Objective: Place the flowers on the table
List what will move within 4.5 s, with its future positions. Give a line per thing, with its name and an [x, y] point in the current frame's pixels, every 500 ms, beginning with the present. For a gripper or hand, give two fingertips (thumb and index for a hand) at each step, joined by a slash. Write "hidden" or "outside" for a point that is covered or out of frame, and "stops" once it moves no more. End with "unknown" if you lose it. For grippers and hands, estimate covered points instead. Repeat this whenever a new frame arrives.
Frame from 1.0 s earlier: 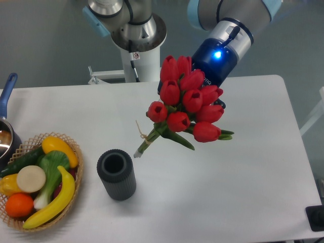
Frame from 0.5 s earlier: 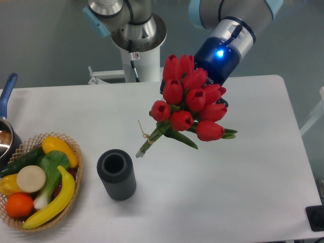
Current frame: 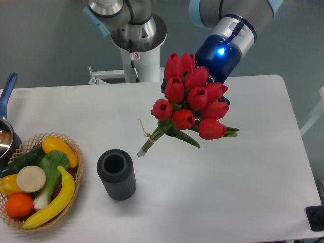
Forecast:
red tulip bouquet: [189, 105] [206, 108] [221, 113] [234, 118] [219, 136] [201, 152] [204, 162] [211, 167] [213, 168] [214, 169]
dark grey ribbed vase: [116, 175] [116, 175] [116, 175] [116, 175] [116, 175] [116, 175] [114, 181] [114, 185] stops
human hand: outside outside outside outside outside [104, 200]/[142, 177] [104, 200]/[135, 180] outside outside outside
gripper: [176, 131]/[158, 118] [190, 135]/[171, 124] [222, 128]/[202, 123] [240, 120]/[223, 121] [223, 133]/[208, 133] [208, 147]/[194, 146] [206, 154]/[193, 153] [215, 155]/[203, 154] [228, 156]/[201, 155] [252, 141]/[219, 142]

